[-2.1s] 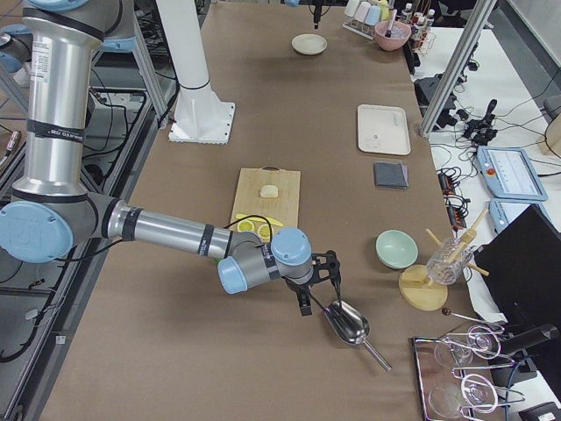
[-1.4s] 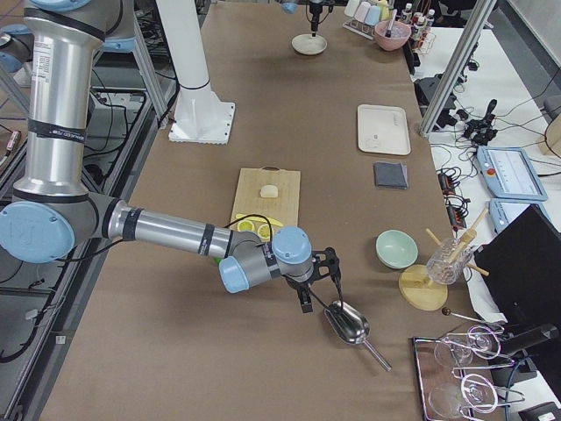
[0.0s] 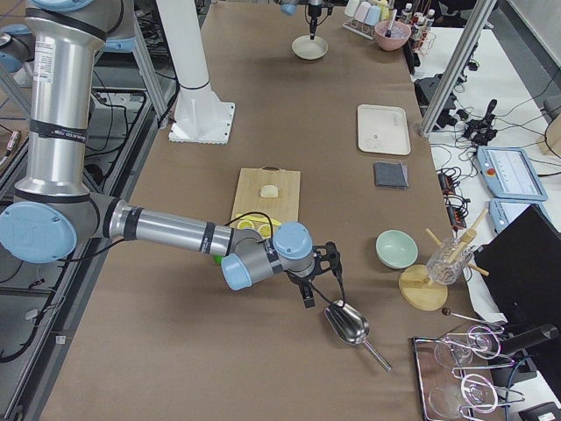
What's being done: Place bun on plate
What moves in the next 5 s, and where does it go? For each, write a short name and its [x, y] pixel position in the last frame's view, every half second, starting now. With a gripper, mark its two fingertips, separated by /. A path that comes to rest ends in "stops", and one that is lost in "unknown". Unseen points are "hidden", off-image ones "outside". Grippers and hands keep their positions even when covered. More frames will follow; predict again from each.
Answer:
pale bun: [269, 191] [269, 191] [269, 191] [269, 191] [269, 191] [270, 190] [273, 185] [276, 181] [281, 167] [289, 122] [291, 116]
round cream plate: [309, 47] [306, 68] [303, 88] [299, 109] [297, 116] [296, 120] stops
left gripper: [310, 307]/[309, 295] [301, 271]/[300, 259] [291, 235]/[291, 224] [282, 198]/[282, 189] [275, 199]/[276, 189] [272, 199]/[272, 189] [274, 192]/[275, 183] [277, 186]/[278, 178] [281, 170]/[282, 163] [290, 126]/[290, 120] [291, 121]/[291, 114]
right gripper: [312, 39]/[312, 37] [306, 59]/[306, 56] [301, 78]/[301, 75] [295, 97]/[295, 95] [293, 103]/[293, 101] [293, 105]/[292, 102] [299, 99]/[297, 96] [305, 93]/[301, 89] [312, 83]/[306, 79] [317, 59]/[313, 55] [320, 49]/[316, 44]

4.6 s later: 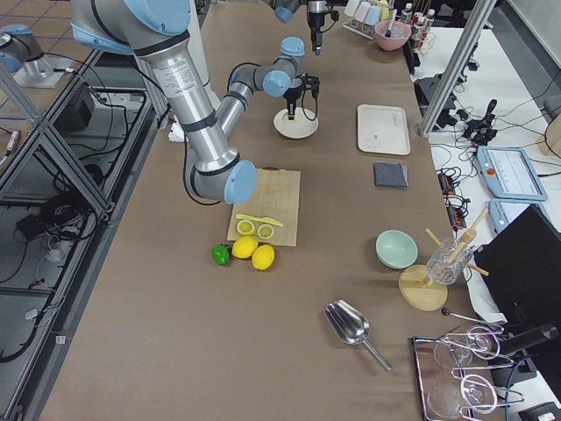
left gripper: [291, 119]/[291, 113] [292, 121]/[292, 115] [292, 123]/[292, 116] [294, 125]/[294, 117] [294, 126]/[294, 117] [295, 124]/[295, 115] [302, 136]/[303, 127] [315, 164]/[318, 157] [327, 200]/[332, 194] [335, 258]/[344, 253] [330, 284]/[339, 280]
right gripper: [318, 55]/[314, 51] [320, 47]/[316, 43] [321, 43]/[317, 38] [321, 44]/[317, 39] [321, 44]/[317, 39] [321, 44]/[317, 39] [322, 39]/[318, 35] [323, 29]/[321, 25] [324, 21]/[323, 17] outside outside

